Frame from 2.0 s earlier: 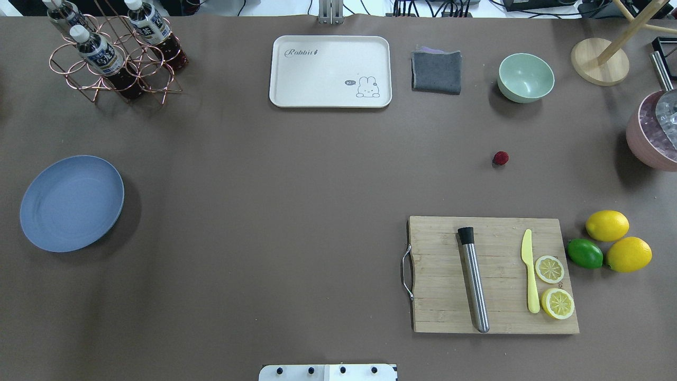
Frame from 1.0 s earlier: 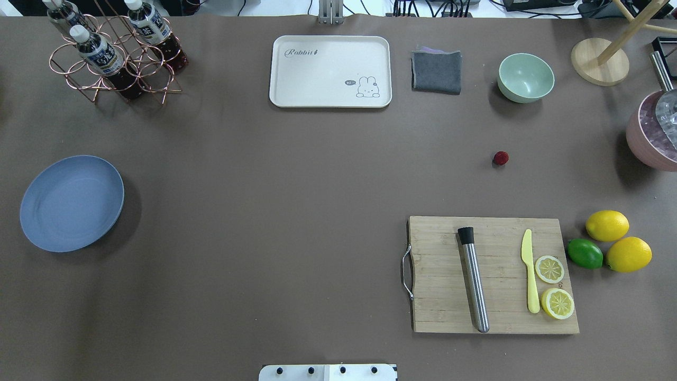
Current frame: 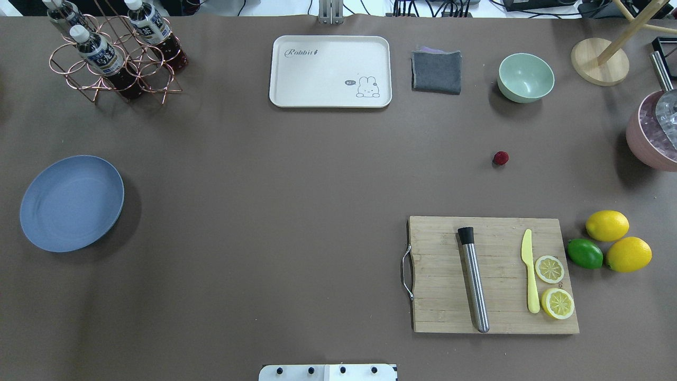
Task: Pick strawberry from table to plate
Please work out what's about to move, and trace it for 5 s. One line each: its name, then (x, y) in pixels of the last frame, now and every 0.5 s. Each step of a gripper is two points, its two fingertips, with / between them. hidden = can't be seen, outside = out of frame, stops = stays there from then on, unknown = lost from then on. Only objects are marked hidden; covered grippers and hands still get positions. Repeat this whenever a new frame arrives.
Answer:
blue plate: (72, 203) (72, 203) (72, 203) (72, 203) (72, 203) (72, 203) (72, 203) (72, 203) (73, 203) (85, 208) (102, 171)
robot's left gripper: outside outside outside outside outside outside outside outside/(17, 168) (21, 187)/(48, 191) (48, 198)/(51, 198) (57, 169)/(58, 168)
robot's right gripper: outside outside outside outside outside outside (673, 121)/outside (650, 113)/outside (645, 111)/outside (636, 106)/(675, 110) (618, 101)/(657, 105)

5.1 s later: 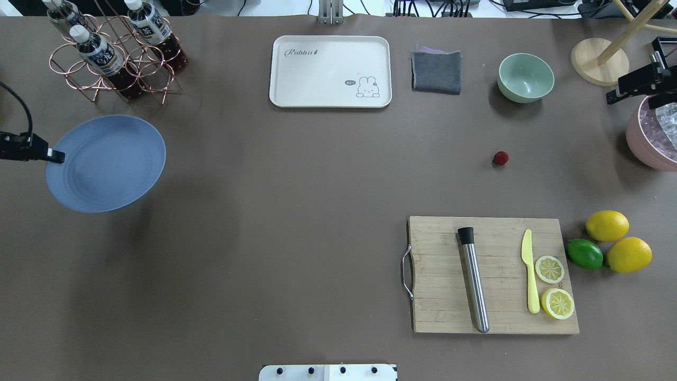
blue plate: (106, 163) (208, 151) (292, 181) (338, 223) (347, 232) stops
red strawberry: (500, 159) (500, 159) (500, 159) (500, 159) (500, 159) (500, 159) (500, 159) (500, 159) (500, 157) (495, 148) (476, 125)
robot's left gripper: (64, 159)/(66, 159) (162, 150)/(164, 149) (242, 186)/(243, 185) (290, 231)/(292, 231) (298, 237)/(300, 236) (295, 234)/(297, 233) (277, 225)/(303, 216) (263, 217)/(297, 205) (257, 214)/(291, 202) (242, 189)/(278, 183) (218, 165)/(254, 158)
robot's right gripper: (608, 100)/(648, 105) (545, 100)/(584, 106) (526, 105)/(566, 111) (525, 114)/(565, 120) (513, 131)/(553, 135) (499, 149)/(537, 151) (494, 156)/(531, 157) (489, 155)/(525, 156) (488, 156)/(518, 156) (491, 146)/(504, 146) (470, 122)/(483, 123)

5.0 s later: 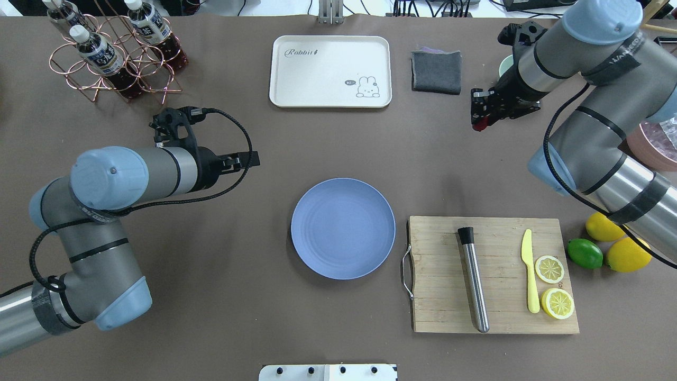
red strawberry: (480, 124) (419, 156) hidden hidden hidden hidden (350, 231) stops
robot's left gripper: (221, 167)/(257, 160) (169, 145)/(206, 144) (109, 145)/(145, 147) (46, 130)/(81, 136) (1, 117)/(39, 125) outside/(32, 121) outside outside outside outside outside
robot's right gripper: (474, 123)/(487, 124) (412, 151)/(427, 152) (356, 208)/(371, 208) (343, 230)/(357, 230) (338, 228)/(353, 228) (331, 215)/(372, 217) (392, 159)/(439, 162) (554, 131)/(601, 126) outside outside outside

